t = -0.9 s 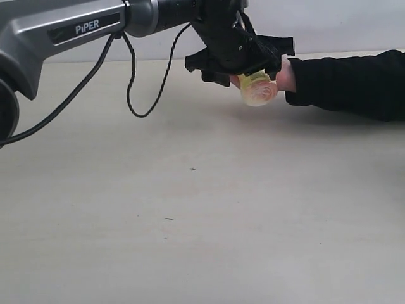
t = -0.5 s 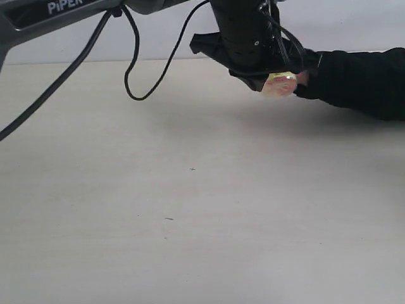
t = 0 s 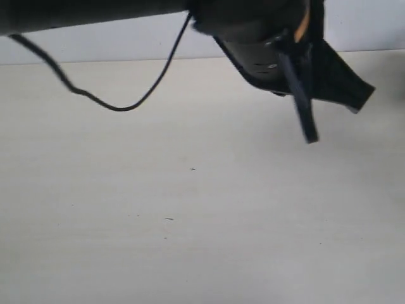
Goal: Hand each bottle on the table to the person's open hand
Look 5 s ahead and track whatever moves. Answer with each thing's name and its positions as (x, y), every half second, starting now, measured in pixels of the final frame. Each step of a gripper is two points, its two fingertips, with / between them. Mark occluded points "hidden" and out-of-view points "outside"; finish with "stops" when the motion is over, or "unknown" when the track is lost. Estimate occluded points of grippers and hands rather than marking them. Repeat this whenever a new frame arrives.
robot's left gripper: (300, 79)/(301, 79) (190, 132)/(190, 133) (34, 119)/(34, 119) (24, 114)/(24, 114) outside outside outside outside stops

